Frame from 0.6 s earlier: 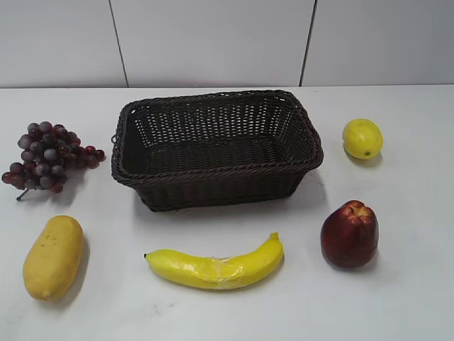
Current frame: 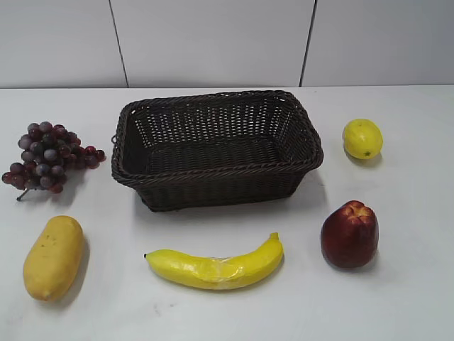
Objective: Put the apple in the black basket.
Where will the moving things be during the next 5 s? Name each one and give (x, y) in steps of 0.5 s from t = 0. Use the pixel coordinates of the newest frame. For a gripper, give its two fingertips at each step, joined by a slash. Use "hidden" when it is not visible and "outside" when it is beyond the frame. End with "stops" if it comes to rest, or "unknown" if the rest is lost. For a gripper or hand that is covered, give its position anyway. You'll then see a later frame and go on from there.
red apple: (350, 234) (350, 234) (350, 234) (350, 234) (350, 234) (348, 207) (331, 126) (254, 87) (239, 122) (253, 142) (260, 148)
robot's right gripper: outside outside outside (375, 196)/(418, 177) (342, 230)/(380, 212) (339, 228)/(373, 213) (333, 90)/(374, 79) (238, 82)/(273, 72) (230, 136)/(258, 123) (228, 132)/(257, 117) (241, 64)/(274, 46)

